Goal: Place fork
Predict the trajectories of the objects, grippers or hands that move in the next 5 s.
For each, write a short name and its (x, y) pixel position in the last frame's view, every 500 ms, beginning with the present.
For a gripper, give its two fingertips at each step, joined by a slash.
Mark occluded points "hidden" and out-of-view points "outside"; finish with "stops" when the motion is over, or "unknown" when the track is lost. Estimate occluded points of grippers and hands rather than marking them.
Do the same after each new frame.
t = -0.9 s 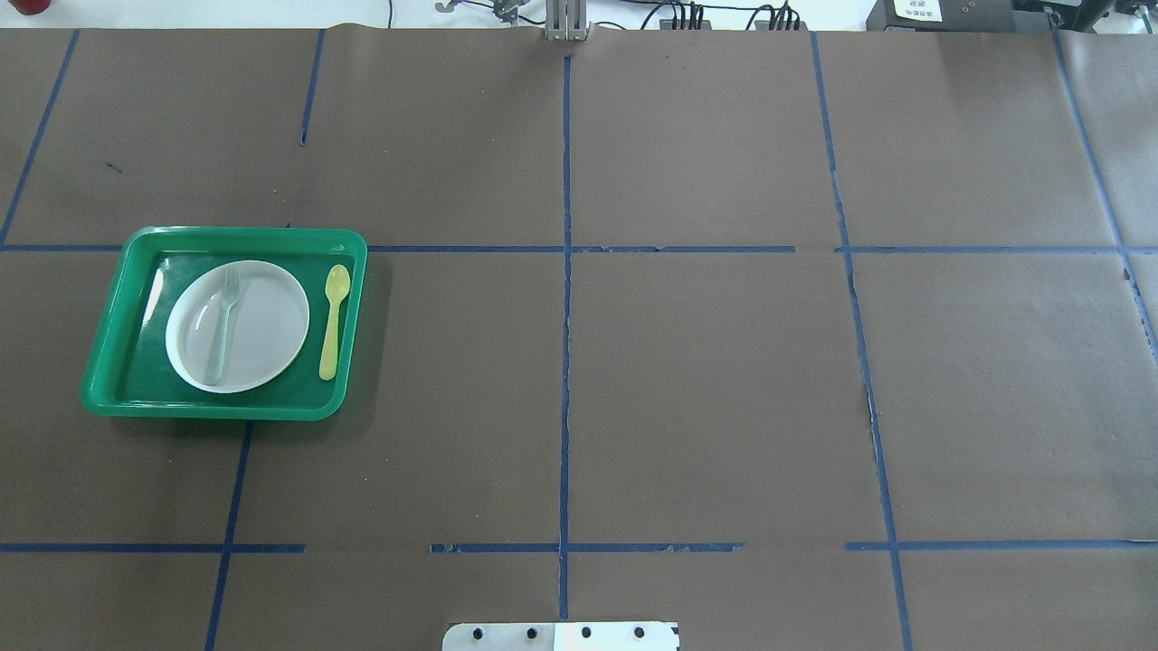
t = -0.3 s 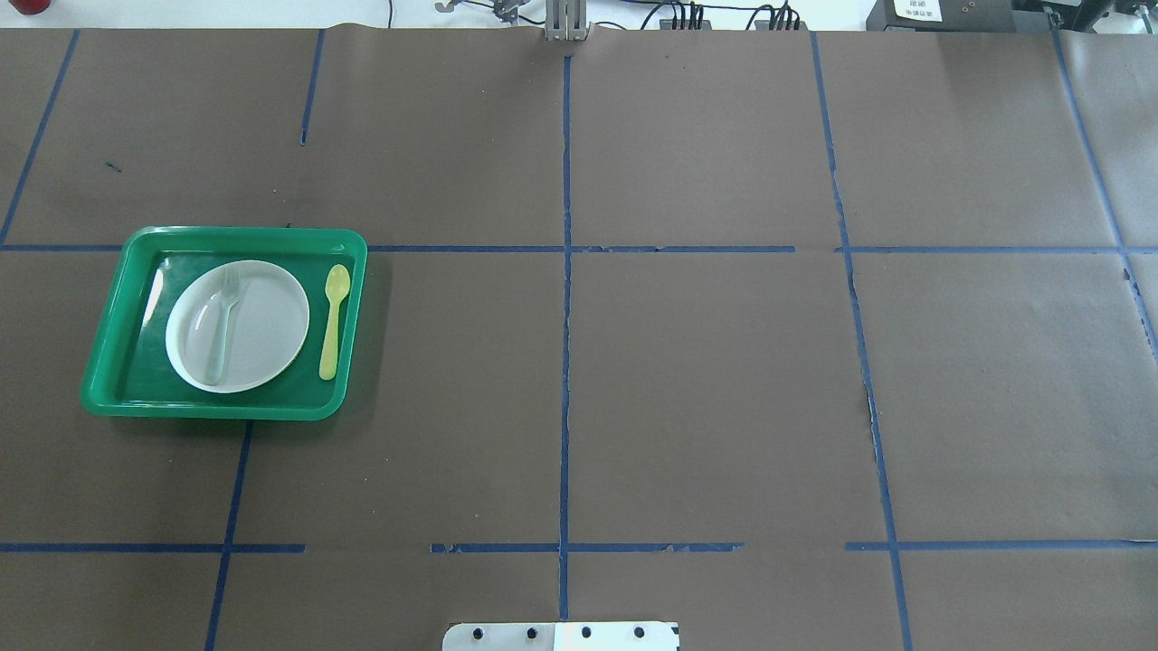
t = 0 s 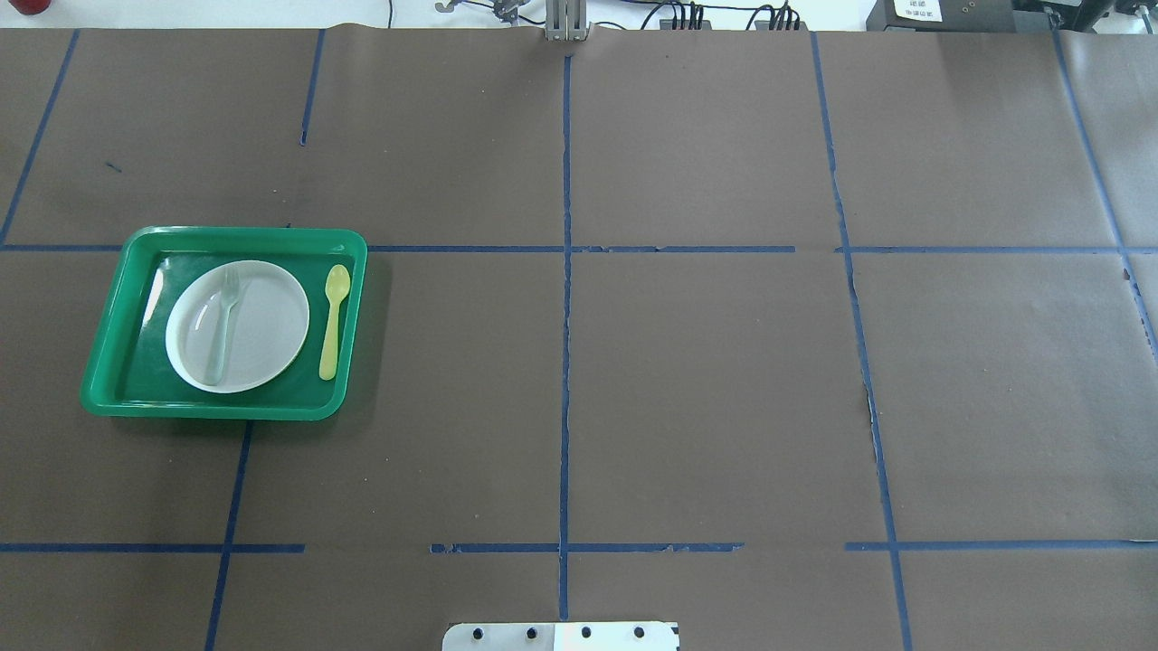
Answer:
pale translucent plastic fork: (223, 325) (223, 325) (223, 325) (223, 325) (223, 325) (223, 325) (223, 325) (219, 324) (178, 299) (137, 292) (128, 300)
robot's left gripper: outside outside (28, 247)/(95, 250) (144, 286)/(206, 289) (186, 313)/(244, 316) (195, 324)/(245, 327) (199, 329)/(242, 331) (216, 332)/(228, 333) (197, 311)/(209, 311) (124, 297)/(137, 297) (122, 304)/(134, 304)

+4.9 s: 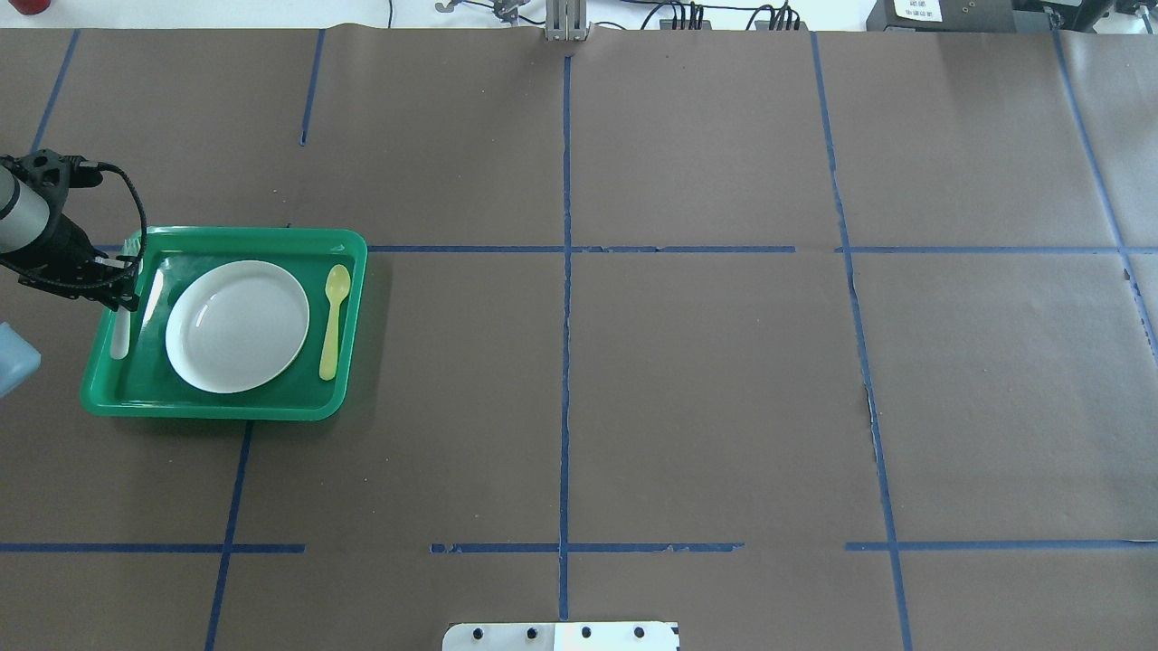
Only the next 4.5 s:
pale translucent plastic fork: (125, 298) (142, 308) (150, 313) stops
robot's left gripper: (120, 304)/(132, 304) (138, 314)/(150, 314) (145, 318)/(157, 319) (133, 316)/(157, 317) (34, 242)/(75, 244) outside outside outside outside outside

